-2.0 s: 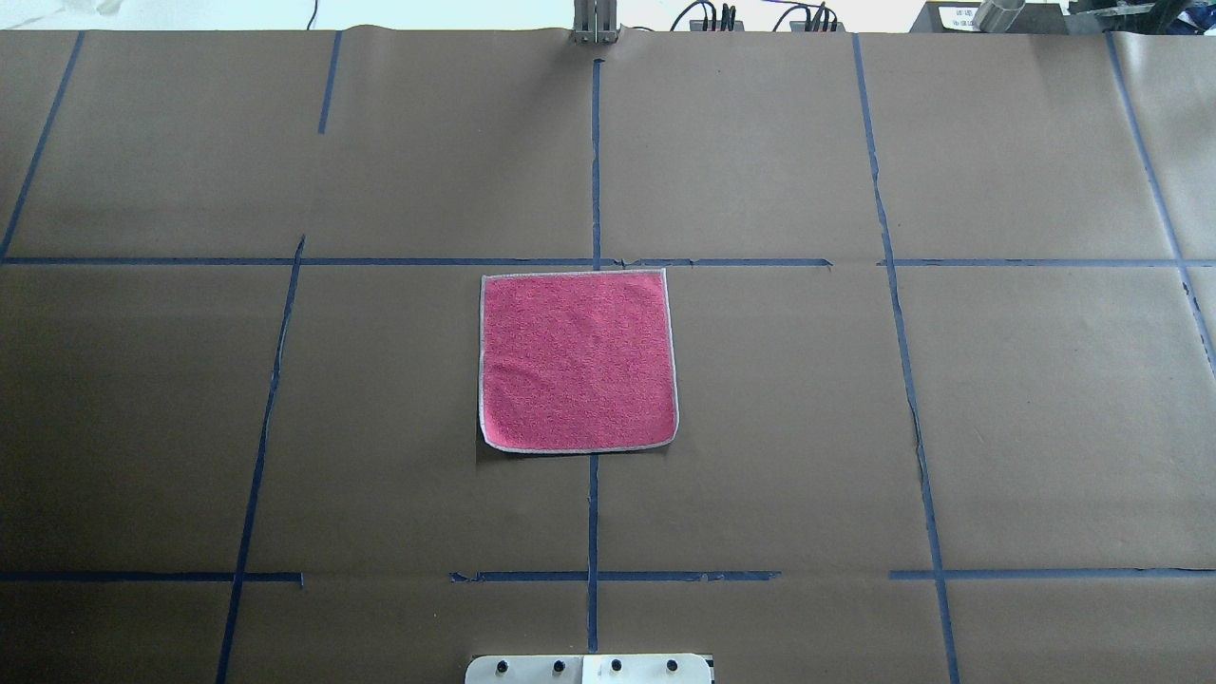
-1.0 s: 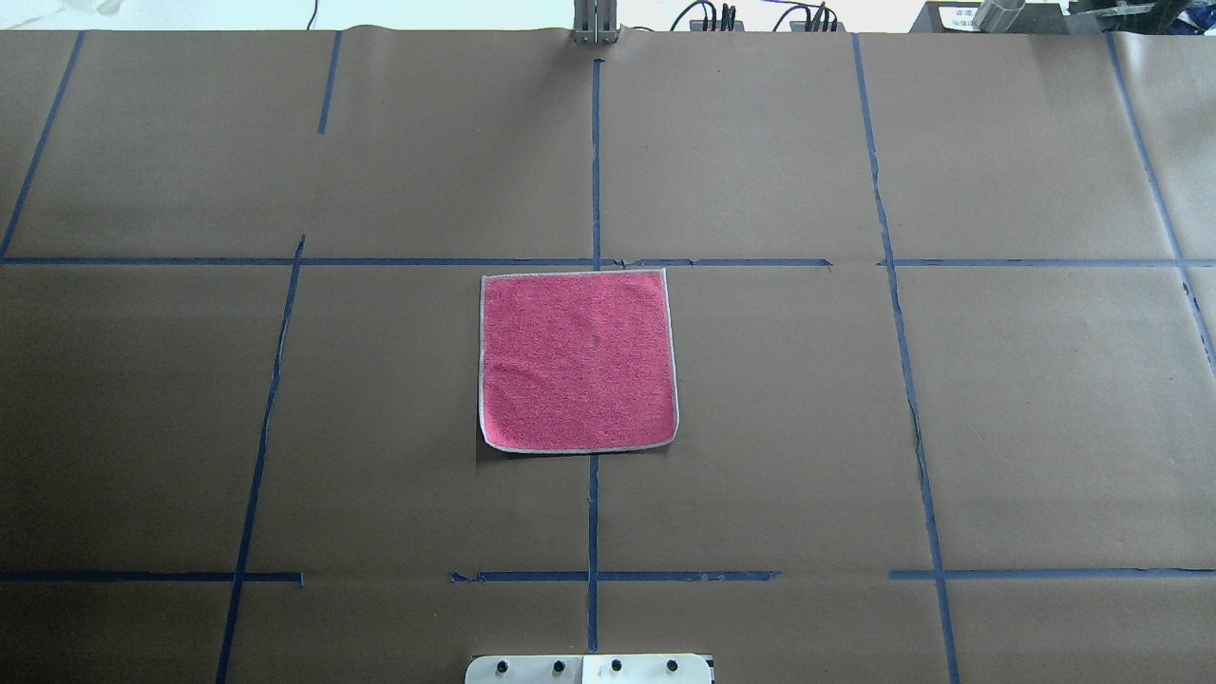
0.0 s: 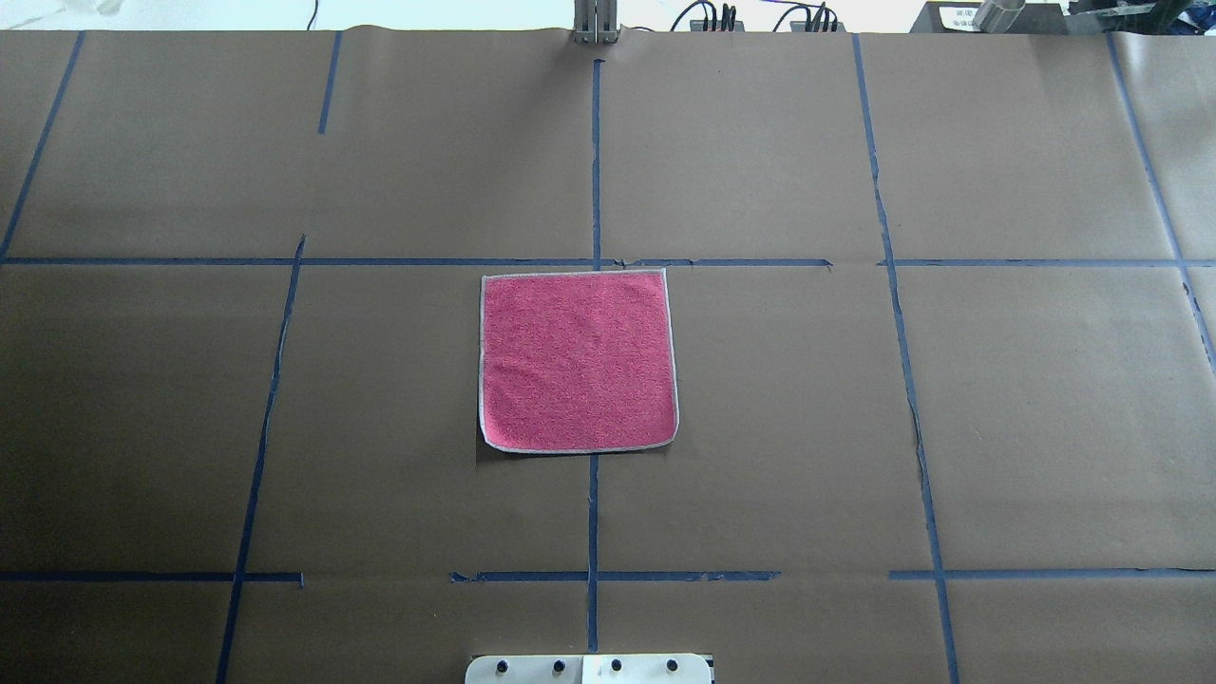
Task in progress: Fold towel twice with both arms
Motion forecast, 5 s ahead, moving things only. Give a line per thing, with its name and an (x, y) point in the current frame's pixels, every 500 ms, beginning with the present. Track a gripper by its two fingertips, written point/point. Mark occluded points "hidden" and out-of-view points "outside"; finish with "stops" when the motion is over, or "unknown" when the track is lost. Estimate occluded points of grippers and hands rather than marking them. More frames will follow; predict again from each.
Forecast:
robot's left gripper: outside (42, 236)/(121, 222) (284, 312)/(361, 283) (417, 409)/(485, 380) (459, 448)/(510, 426) (471, 446)/(511, 428) (475, 444)/(501, 433) (490, 438)/(490, 437) stops
robot's right gripper: outside outside (1088, 174)/(1157, 186) (942, 200)/(1012, 215) (875, 223)/(945, 239) (820, 256)/(891, 274) (794, 282)/(866, 302) (771, 310)/(843, 330) (700, 373)/(771, 394) (651, 403)/(716, 427) (657, 418)/(703, 435)

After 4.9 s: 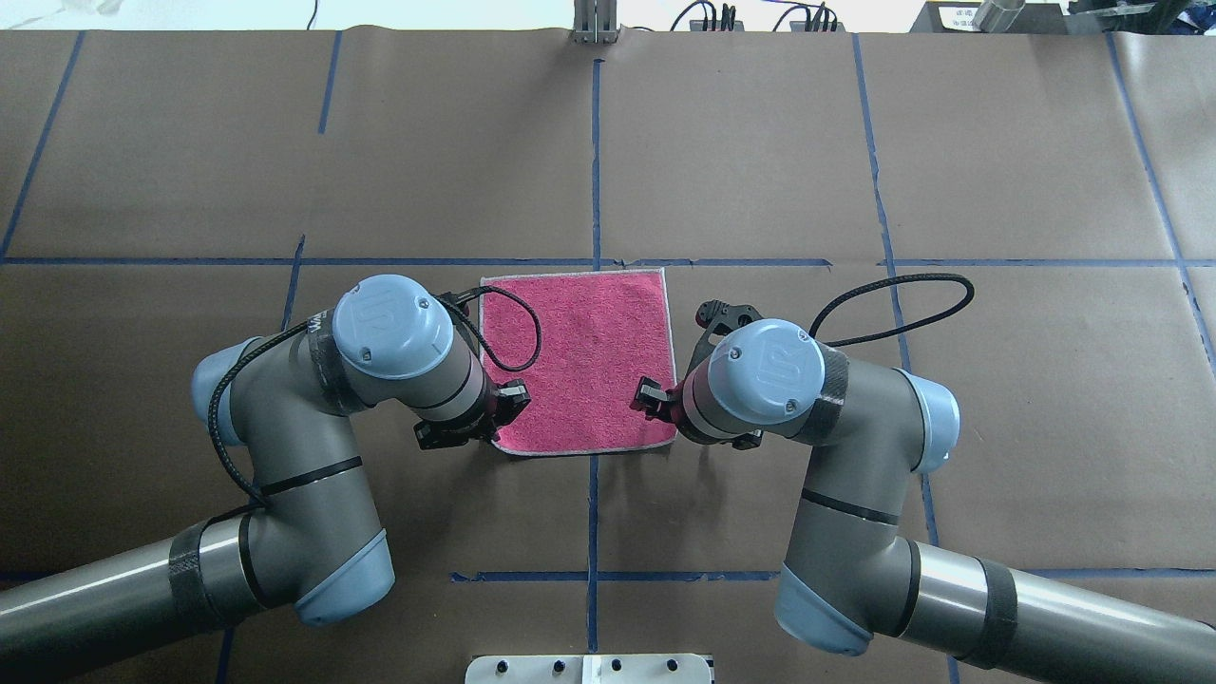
pink and gray towel: (578, 361) (578, 361) (578, 361) (577, 355) (576, 338) (576, 325) (575, 317) (574, 311) (574, 310) (580, 304) (583, 302)
robot's left gripper: (492, 437)/(493, 437) (492, 437)/(493, 437) (493, 437)/(493, 437) (489, 419)/(490, 419) (488, 390)/(488, 389) (479, 365)/(479, 364) (489, 332)/(490, 332) (482, 300)/(482, 300) (480, 293)/(499, 280) (447, 273)/(503, 237) (445, 271)/(503, 234)
robot's right gripper: (650, 414)/(708, 436) (670, 427)/(687, 433) (675, 430)/(675, 430) (674, 407)/(674, 407) (677, 365)/(677, 365) (673, 328)/(674, 328) (662, 300)/(662, 301) (669, 282)/(669, 282) (664, 273)/(664, 273) (661, 252)/(662, 252) (667, 231)/(680, 238)

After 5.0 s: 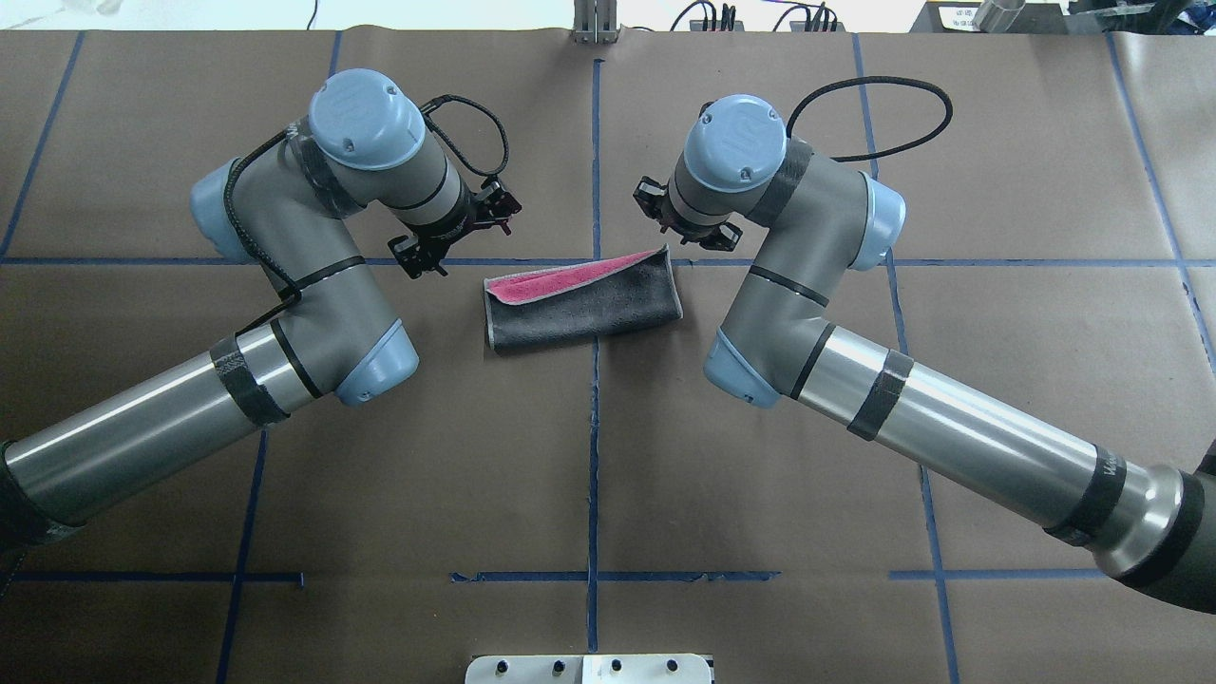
pink and gray towel: (583, 302) (583, 302) (583, 302) (583, 302) (583, 302) (584, 302) (586, 300) (591, 294) (607, 291) (631, 291) (643, 291)
robot's left gripper: (445, 271)/(503, 234) (449, 296)/(508, 259) (482, 366)/(526, 336) (491, 366)/(518, 346) (481, 349)/(508, 328) (486, 353)/(511, 333) (496, 350)/(511, 338) (504, 315)/(505, 314) (550, 293)/(551, 293) (635, 280)/(635, 280) (687, 281)/(688, 280)
robot's right gripper: (667, 227)/(683, 237) (674, 175)/(728, 204) (709, 134)/(769, 168) (752, 123)/(814, 157) (785, 125)/(848, 157) (795, 126)/(858, 159) (802, 126)/(865, 158) (813, 132)/(877, 165) (854, 129)/(918, 164) (928, 185)/(993, 218) (958, 216)/(1025, 244)

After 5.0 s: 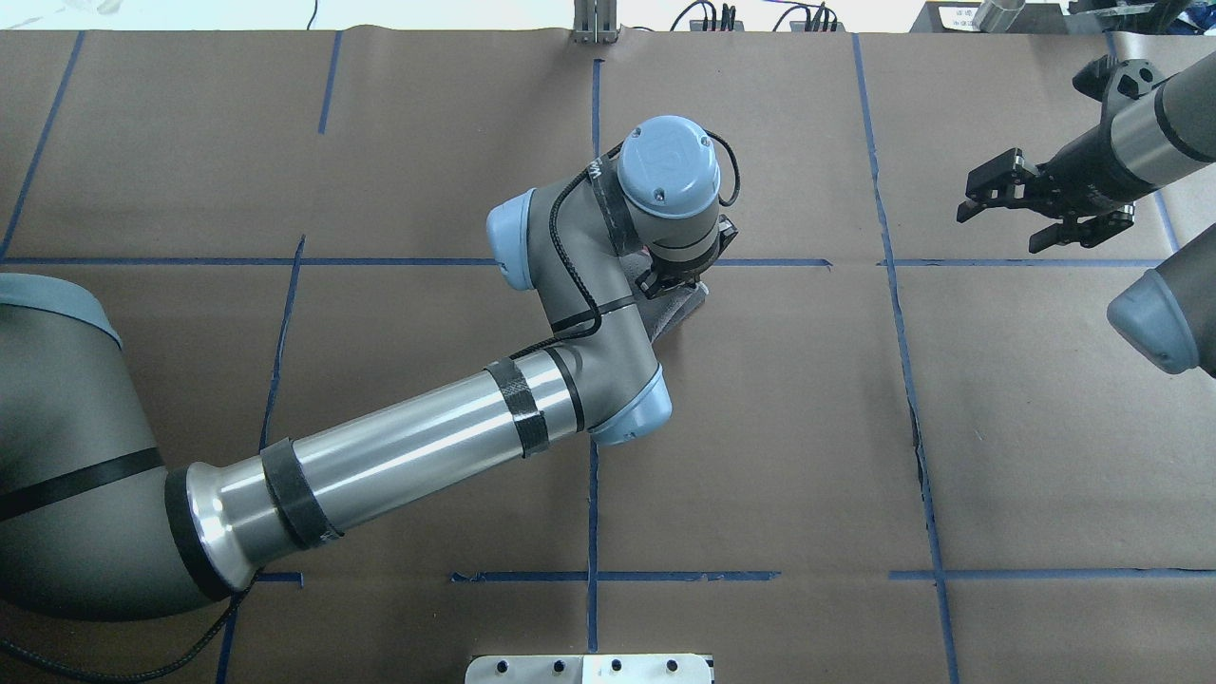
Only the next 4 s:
robot's left gripper: (689, 281)/(690, 280) (687, 288)/(726, 260) (627, 271)/(685, 228) (441, 270)/(512, 237) (197, 249)/(278, 228) outside/(12, 240) outside outside outside
robot's right gripper: (959, 217)/(1025, 245) (967, 225)/(1034, 251) (1009, 230)/(1078, 249) (1115, 246)/(1186, 251) outside outside outside outside outside

